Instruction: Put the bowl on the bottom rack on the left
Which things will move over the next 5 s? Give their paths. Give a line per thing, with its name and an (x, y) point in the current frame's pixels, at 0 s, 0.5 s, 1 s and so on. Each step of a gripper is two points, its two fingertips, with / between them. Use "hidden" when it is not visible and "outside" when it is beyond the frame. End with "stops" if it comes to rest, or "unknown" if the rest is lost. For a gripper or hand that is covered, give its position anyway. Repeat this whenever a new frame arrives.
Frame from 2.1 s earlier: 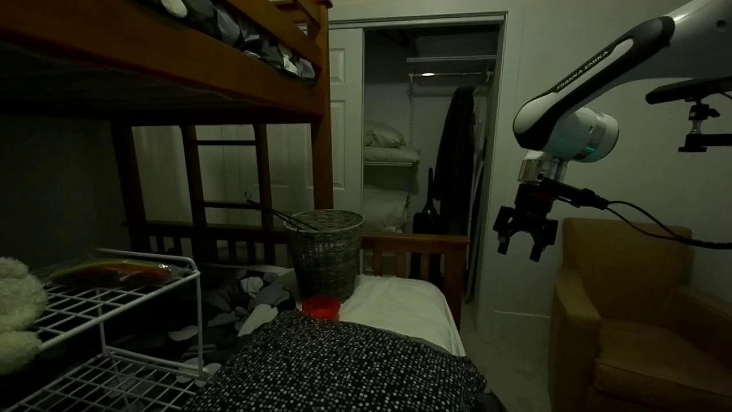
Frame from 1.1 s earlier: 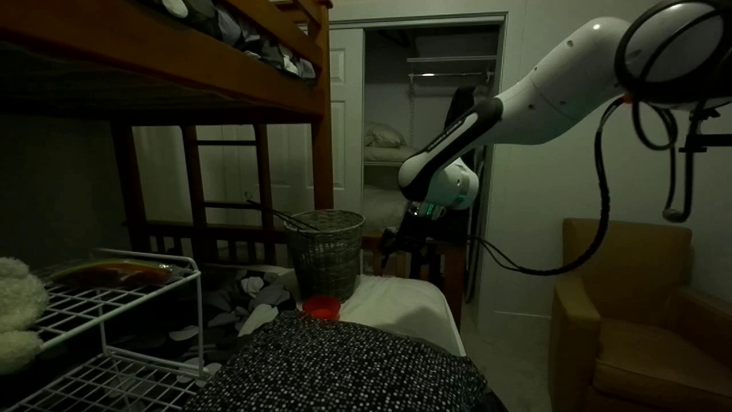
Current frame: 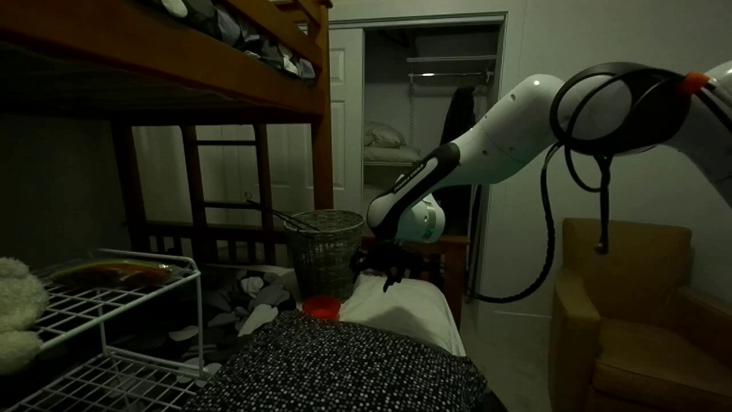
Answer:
red plastic bowl: (321, 309) (321, 309) (321, 309) (321, 309) (321, 309) (317, 294) (333, 273) (351, 243) (330, 243) (319, 258) (313, 264)
gripper: (383, 290)/(355, 282) (371, 306)/(344, 300) (355, 307)/(330, 304) (343, 311)/(333, 310) (341, 312)/(340, 312) (331, 293)/(329, 293) (348, 270)/(347, 270) (380, 231)/(379, 231) (359, 229)/(357, 229) (349, 249)/(347, 249) (344, 252)/(342, 253)

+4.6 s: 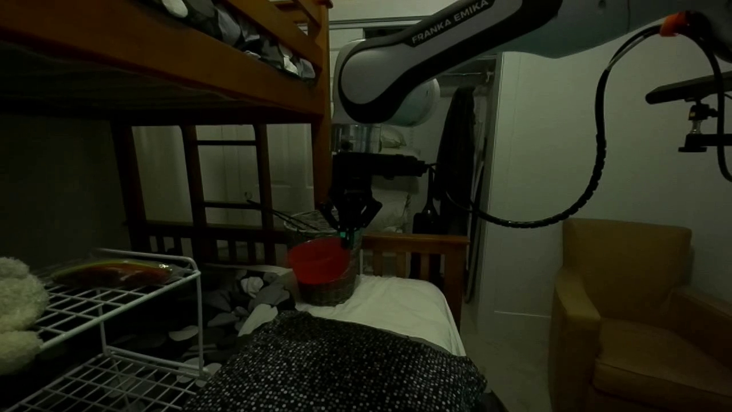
red plastic bowl: (318, 261) (308, 267) (285, 283) (247, 313) (236, 323) (194, 372) (156, 385) (127, 381) (127, 383) stops
gripper: (349, 248)/(347, 248) (340, 258)/(338, 258) (323, 268)/(321, 268) (294, 293)/(292, 293) (288, 299)/(286, 299) (255, 355)/(252, 356) (215, 354)/(212, 355) (186, 364)/(184, 364) (174, 380)/(171, 380) (185, 370)/(182, 370) (183, 360)/(171, 363)

